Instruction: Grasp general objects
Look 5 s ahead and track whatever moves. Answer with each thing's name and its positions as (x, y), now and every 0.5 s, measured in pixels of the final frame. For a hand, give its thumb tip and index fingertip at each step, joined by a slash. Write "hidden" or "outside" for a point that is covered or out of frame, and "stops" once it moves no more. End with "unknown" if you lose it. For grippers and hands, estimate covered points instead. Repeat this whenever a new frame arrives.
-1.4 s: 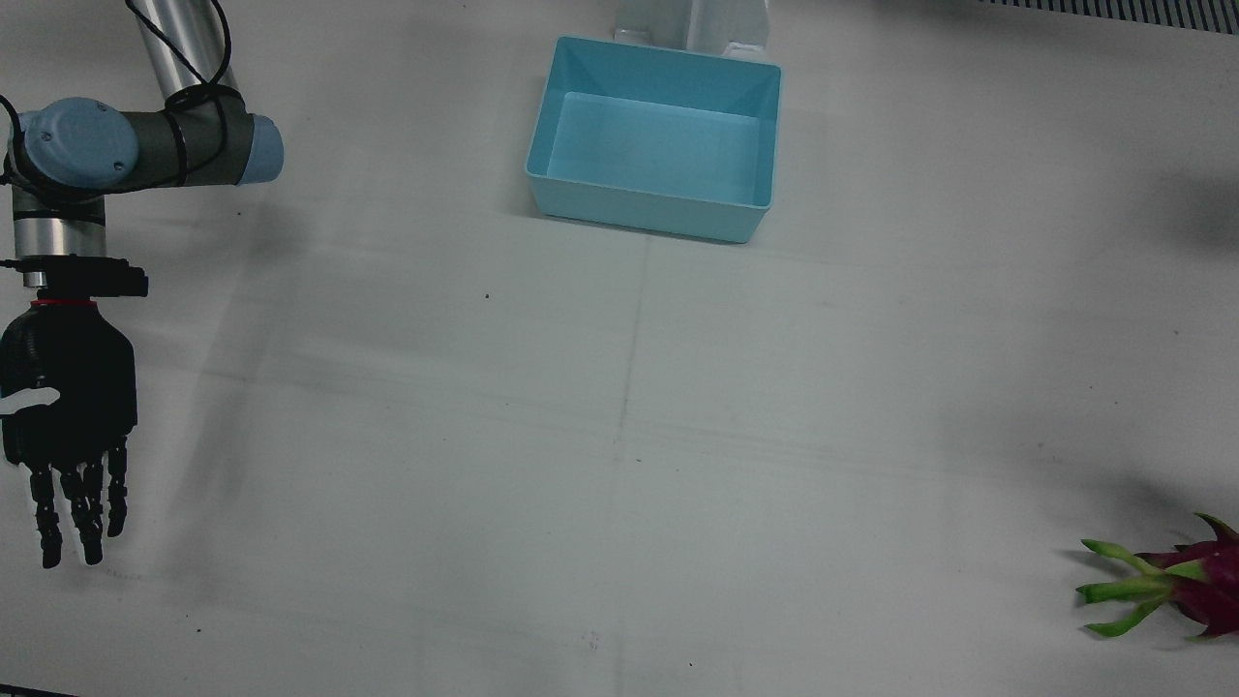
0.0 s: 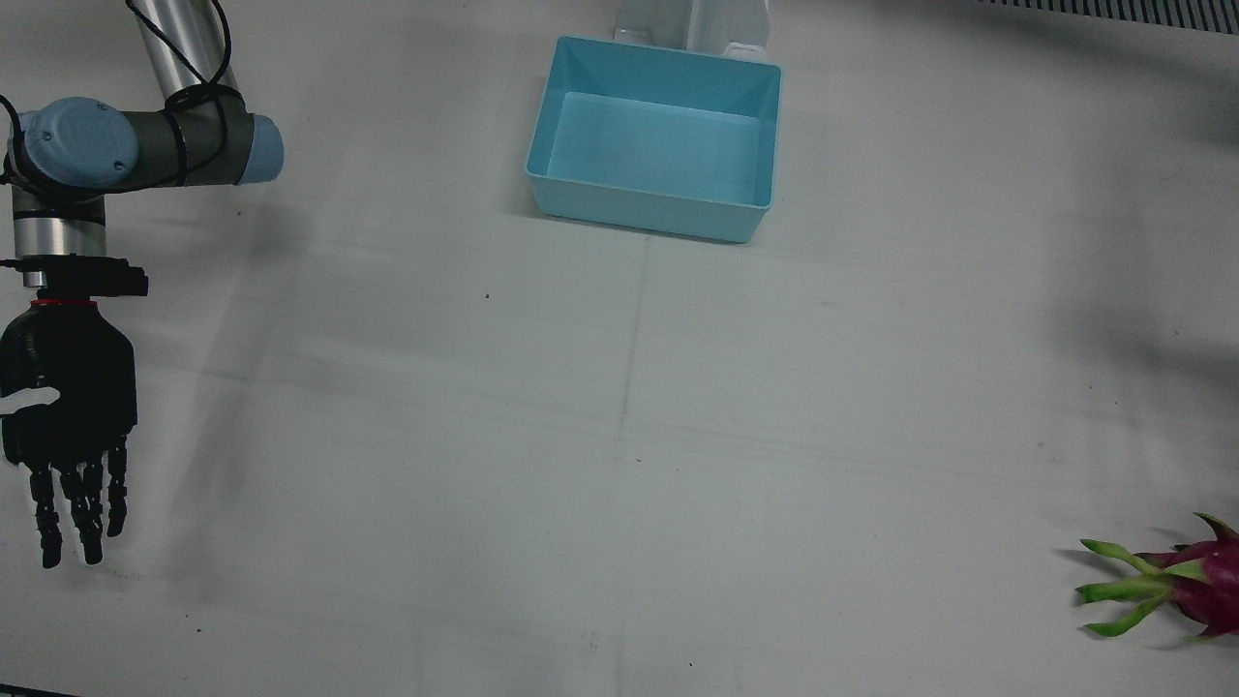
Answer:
pink dragon fruit with green leaves: (1195, 583) (1194, 584) (1193, 585) (1193, 587) (1191, 574) (1190, 562) (1192, 546) (1209, 517) (1205, 470) (1197, 418) (1144, 346)
right robot hand: outside outside outside (1177, 498)/(1200, 682) (1181, 507)/(1197, 639) (1185, 517)/(1193, 596) (1193, 518)/(1197, 554) (1212, 485)/(1232, 517) (1222, 436)/(1236, 474) (1230, 384)/(1233, 431) (1183, 314)/(1179, 362)

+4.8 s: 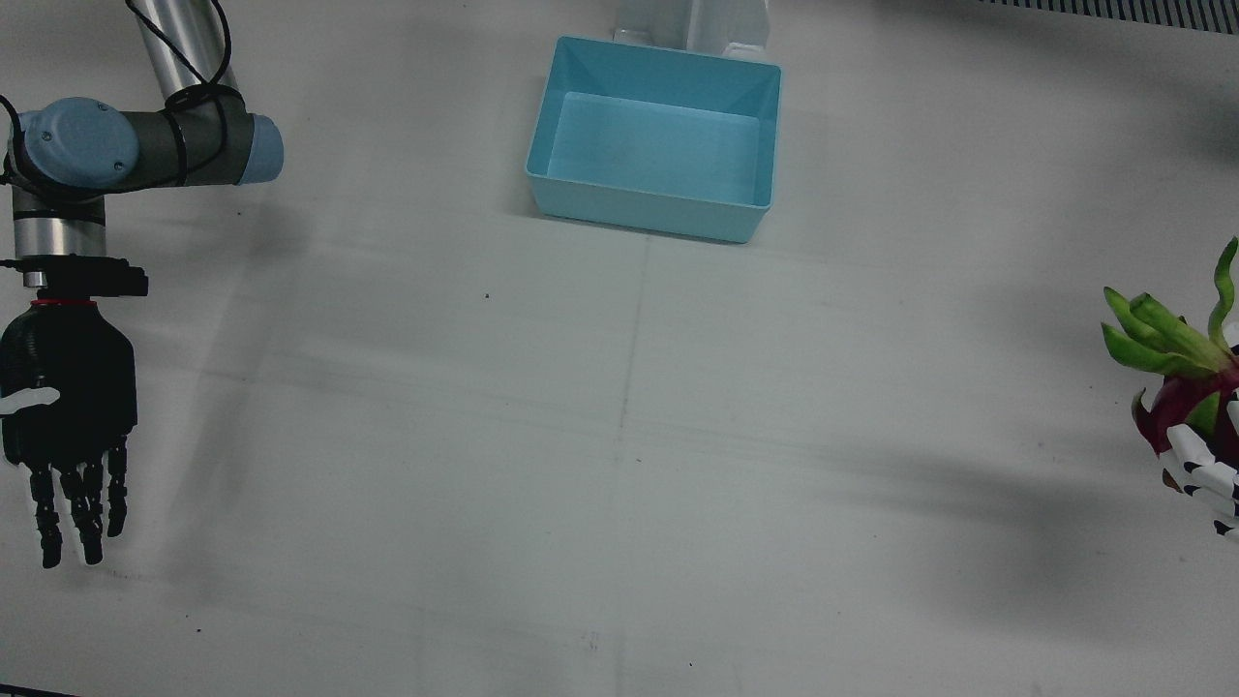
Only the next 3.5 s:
pink dragon fruit with green leaves: (1193, 387) (1070, 285) (948, 183) (870, 114) (803, 53) (749, 45) (704, 70) (659, 96)
right robot hand: (1235, 352)/(1231, 405) (1105, 257)/(1100, 299) (975, 162)/(969, 193) (894, 92)/(886, 117) (827, 28)/(815, 49) (758, 2)/(736, 24) (690, 3)/(654, 27) (622, 4)/(571, 31)

